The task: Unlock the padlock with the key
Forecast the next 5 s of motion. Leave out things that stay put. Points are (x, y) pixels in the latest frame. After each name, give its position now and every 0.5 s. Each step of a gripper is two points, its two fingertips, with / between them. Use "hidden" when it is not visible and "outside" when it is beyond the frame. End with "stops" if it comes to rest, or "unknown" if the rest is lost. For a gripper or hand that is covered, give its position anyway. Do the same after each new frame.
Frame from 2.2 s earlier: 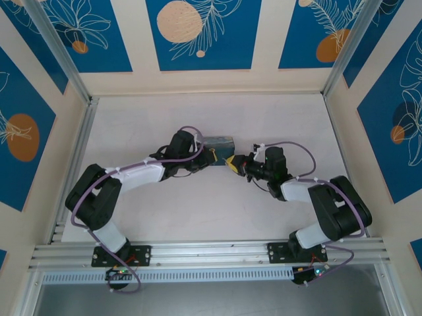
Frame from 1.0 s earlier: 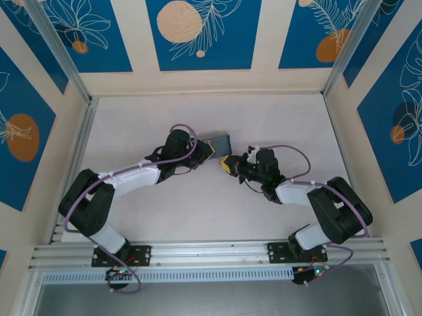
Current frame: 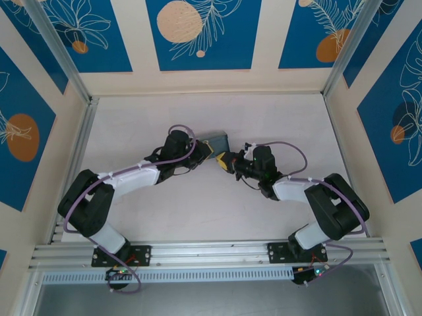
Starry Night tin box: (208, 147) (205, 144) (203, 142) (202, 141) (202, 141) (200, 141) (201, 140) (202, 142) (201, 143) (201, 142) (198, 140)
small blue padlock: (210, 151) (207, 149) (206, 147) (205, 147) (205, 146) (203, 147) (205, 146) (205, 147) (204, 149) (203, 148) (202, 146)
small silver keys on a ring: (216, 158) (212, 155) (211, 152) (211, 150) (211, 149) (210, 150) (211, 150) (211, 151) (210, 152) (208, 150) (206, 148)
robot's left gripper: (201, 149)/(202, 148) (199, 147)/(200, 146) (196, 144)/(197, 143) (195, 143)/(196, 142) (197, 144)/(198, 143) (195, 145)/(195, 144) (195, 144)/(196, 143) (196, 145)/(197, 144) (195, 146)/(196, 145) (194, 144)/(194, 143) (193, 142)/(193, 141)
robot's right gripper: (221, 155)/(221, 155) (217, 153)/(217, 153) (214, 148)/(214, 148) (214, 146)/(214, 147) (216, 145)/(216, 146) (213, 147)/(213, 147) (215, 146)/(215, 146) (216, 147)/(216, 147) (216, 148)/(216, 148) (214, 147)/(214, 147) (210, 143)/(210, 144)

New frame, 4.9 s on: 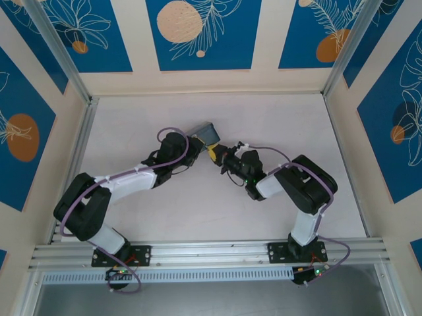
Starry Night tin box: (199, 140) (195, 140) (196, 143) (198, 147) (201, 149) (203, 150) stops
small blue padlock: (202, 146) (200, 146) (202, 153) (205, 159) (206, 162) (207, 164) (208, 164) (208, 164) (209, 164) (208, 169) (208, 172)
small silver keys on a ring: (206, 148) (203, 148) (205, 156) (208, 164) (210, 168) (212, 172) hidden hidden hidden (212, 179) (212, 180)
robot's left gripper: (193, 143)/(194, 141) (190, 142)/(191, 141) (190, 147)/(191, 146) (198, 159)/(198, 158) (195, 163)/(196, 163) (198, 161)/(199, 160) (200, 159)/(200, 159) (199, 161)/(200, 160) (199, 161)/(200, 160) (199, 167)/(200, 166) (197, 172)/(202, 170)
robot's right gripper: (212, 145)/(212, 145) (206, 142)/(206, 143) (205, 146)/(205, 147) (217, 151)/(216, 163) (219, 151)/(226, 158) (216, 174)/(224, 172) (215, 172)/(222, 170) (213, 167)/(219, 165) (214, 168)/(215, 168) (223, 164)/(232, 163) (216, 167)/(226, 170)

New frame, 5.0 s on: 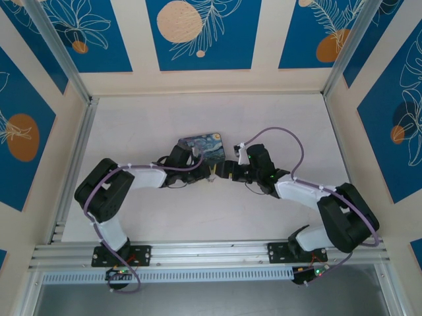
small blue padlock: (208, 172) (207, 172) (206, 171) (206, 171) (205, 170) (201, 169) (200, 168) (202, 168) (208, 168) (214, 169) (214, 168)
robot's left gripper: (197, 172)/(202, 170) (181, 169)/(195, 163) (168, 155)/(187, 145) (158, 153)/(177, 143) (158, 155)/(178, 145) (160, 155)/(179, 145) (162, 156)/(180, 145) (163, 157)/(181, 146) (163, 158)/(181, 147) (162, 159)/(183, 151) (163, 161)/(185, 156)
robot's right gripper: (217, 166)/(227, 169) (209, 160)/(218, 164) (210, 158)/(219, 162) (210, 170)/(218, 171) (206, 170)/(214, 170) (202, 172)/(210, 172) (202, 169)/(210, 169) (204, 169)/(209, 169) (209, 170)/(210, 170) (216, 170)/(217, 171) (216, 170)/(217, 170)

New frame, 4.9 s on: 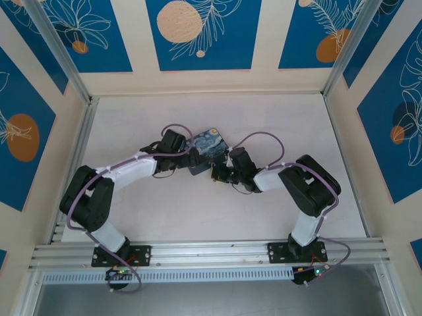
Starry Night tin box: (206, 151) (206, 149) (208, 147) (209, 146) (208, 144) (212, 142) (220, 142) (224, 144) (227, 145) stops
small blue padlock: (214, 169) (214, 165) (218, 160) (223, 156) (223, 152) (227, 152) (234, 155) (236, 159) (239, 160) (242, 157) (243, 152)
small silver keys on a ring: (215, 179) (213, 175) (217, 170) (221, 164) (223, 160) (227, 159) (232, 162) (235, 166) (237, 167) (239, 164) (240, 160)
robot's left gripper: (163, 162)/(185, 156) (165, 161)/(187, 155) (167, 160)/(188, 155) (169, 159)/(190, 154) (170, 158)/(191, 153) (170, 161)/(190, 157) (166, 169)/(187, 166) (173, 153)/(195, 149) (186, 152)/(208, 152) (187, 149)/(209, 150) (190, 147)/(211, 148)
robot's right gripper: (215, 170)/(216, 170) (216, 165)/(217, 165) (222, 154)/(222, 155) (226, 157)/(226, 158) (227, 155)/(228, 155) (230, 143)/(231, 144) (235, 157)/(236, 157) (239, 162)/(239, 163) (241, 162)/(242, 162) (244, 160)/(245, 161) (246, 151)/(246, 152)

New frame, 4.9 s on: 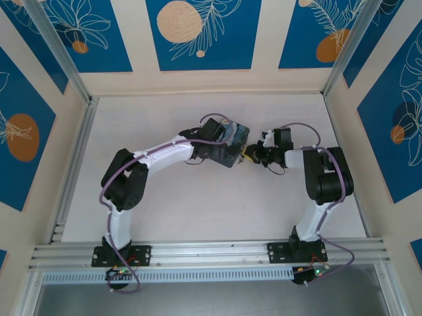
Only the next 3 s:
small blue padlock: (243, 153) (247, 147) (260, 153) (262, 157) (264, 161) stops
small silver keys on a ring: (240, 161) (244, 155) (255, 160) (257, 164) (259, 168) stops
robot's left gripper: (190, 147)/(211, 149) (190, 147)/(211, 148) (190, 147)/(212, 149) (187, 138)/(211, 138) (134, 138)/(161, 134) (99, 164)/(124, 159) (111, 158)/(134, 155)
robot's right gripper: (246, 152)/(247, 153) (249, 149)/(250, 150) (262, 156)/(263, 157) (272, 159)/(277, 168) (284, 147)/(296, 163) (289, 141)/(310, 152) (276, 148)/(298, 152)

